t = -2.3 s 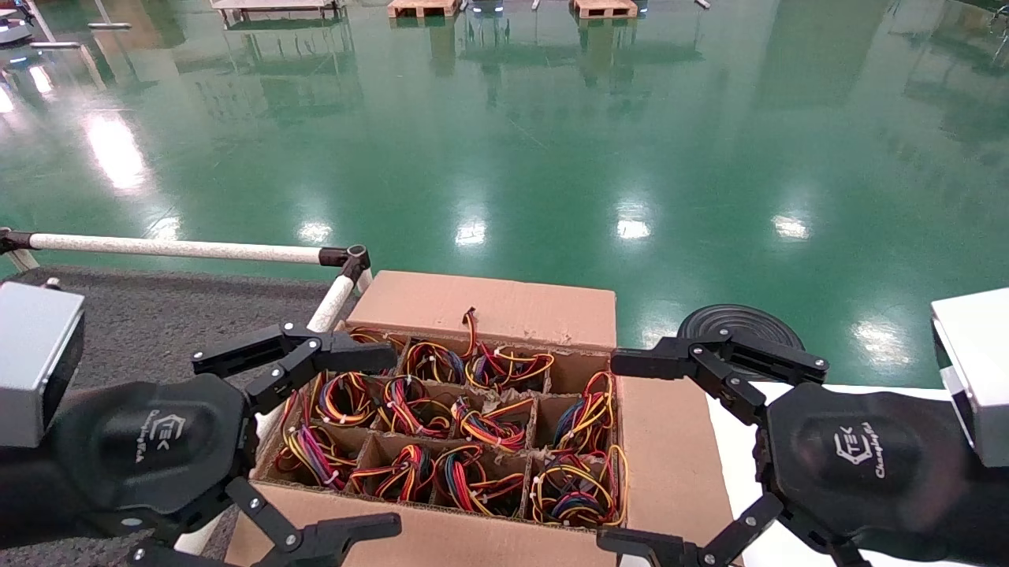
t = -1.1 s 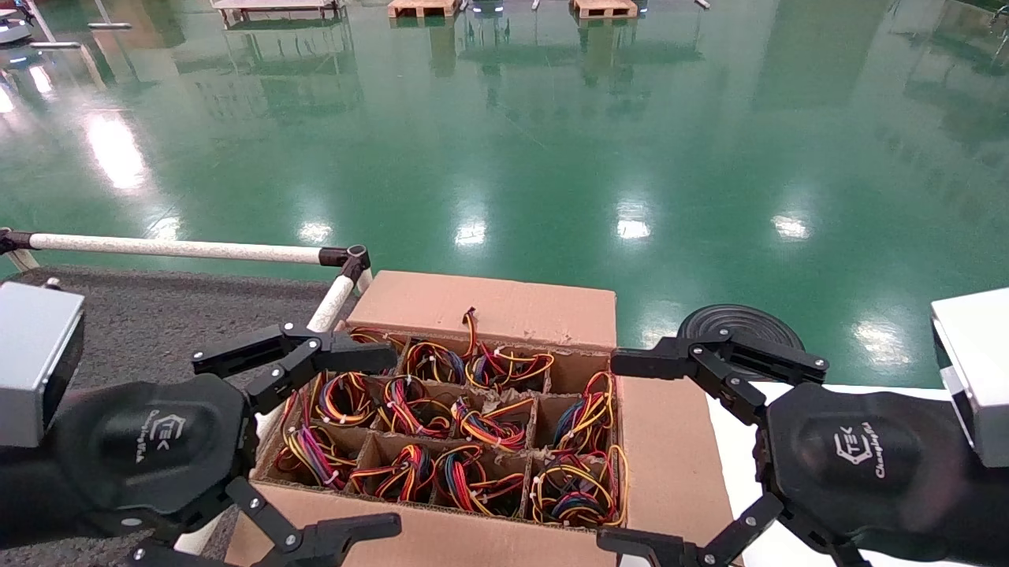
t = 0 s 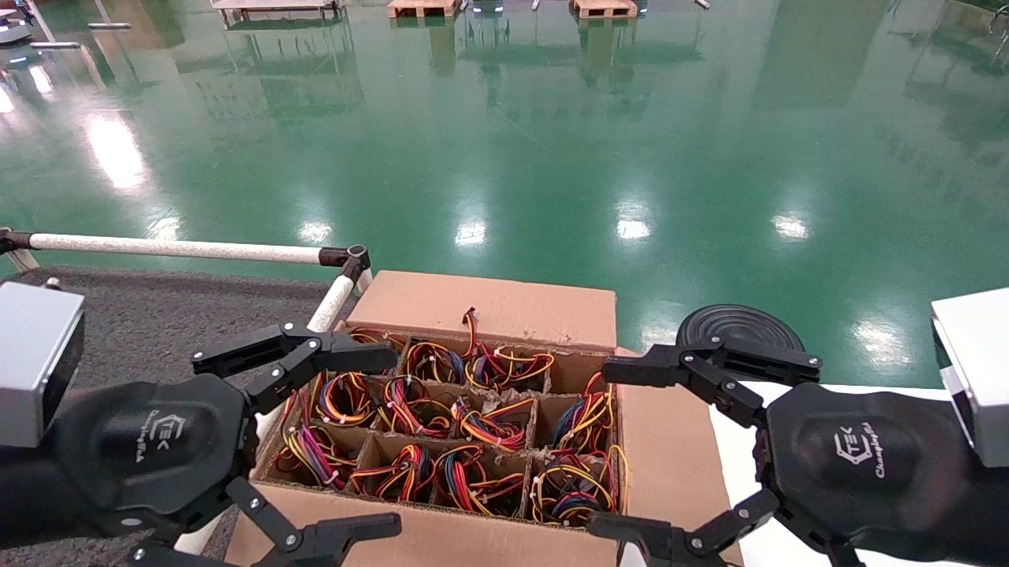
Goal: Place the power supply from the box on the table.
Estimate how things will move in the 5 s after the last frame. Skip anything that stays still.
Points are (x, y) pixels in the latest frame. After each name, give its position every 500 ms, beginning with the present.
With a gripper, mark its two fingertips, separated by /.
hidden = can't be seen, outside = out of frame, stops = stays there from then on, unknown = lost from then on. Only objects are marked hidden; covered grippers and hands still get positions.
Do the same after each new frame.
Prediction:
robot's left gripper: (401, 518)/(398, 381) (400, 519)/(397, 383) outside/(374, 451) outside/(318, 503) (282, 550)/(291, 458) (290, 518)/(300, 433) (282, 521)/(298, 436) (260, 508)/(279, 426) (254, 490)/(273, 410) (260, 478)/(278, 401) (273, 481)/(292, 404)
robot's right gripper: outside/(725, 412) (714, 542)/(711, 427) (699, 504)/(699, 452) (695, 484)/(695, 470) stops

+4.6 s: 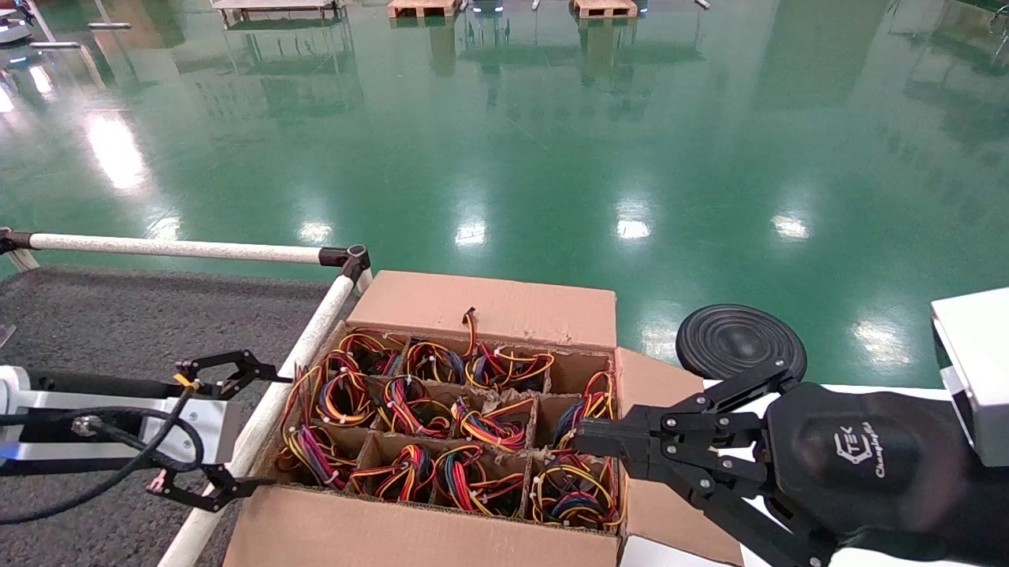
grey power supply with coloured cables: (320, 471) (320, 471) (320, 471) (320, 471) (320, 471) (323, 471) (325, 470) (328, 451) (315, 382) (246, 229) (196, 198)
robot's left gripper: (262, 478)/(280, 401) (276, 482)/(295, 405) (292, 486)/(312, 410) (297, 494)/(317, 419) (302, 487)/(316, 429) (312, 471)/(319, 441) (317, 457)/(319, 447) (323, 398)/(324, 392) (309, 247)/(308, 240) (185, 14)/(182, 4) outside

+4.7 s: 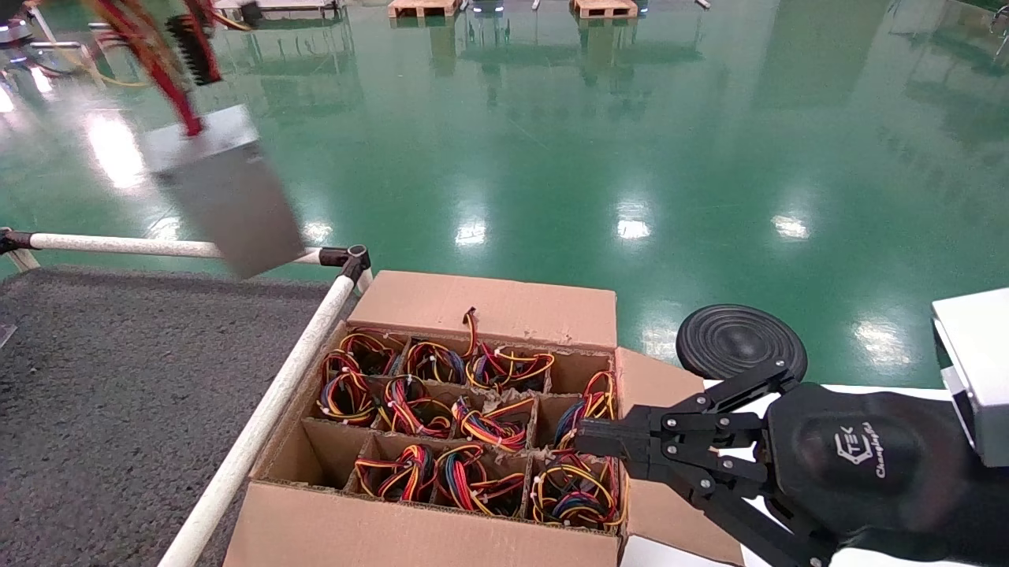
grey power supply with coloured cables: (214, 162) (184, 223) (160, 277) (164, 307) (167, 338) (168, 352) (167, 356) stops
robot's left gripper: outside (56, 35)/(52, 27) (71, 146)/(68, 140) (106, 196)/(104, 191) (125, 224)/(123, 219) (128, 247)/(126, 242) (92, 269)/(90, 264) (83, 286)/(81, 281) (96, 284)/(94, 280) (95, 280)/(92, 273) (83, 288)/(69, 261)

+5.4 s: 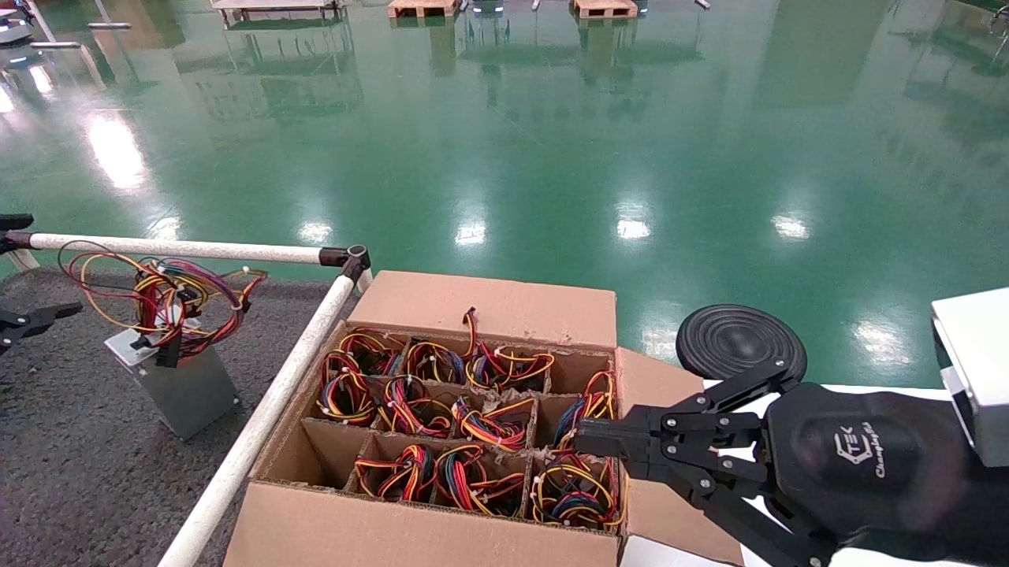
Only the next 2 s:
robot's left gripper: (68, 297)/(41, 246) (88, 281)/(47, 207) (197, 273)/(159, 189) (266, 279)/(230, 191) (277, 288)/(243, 200)

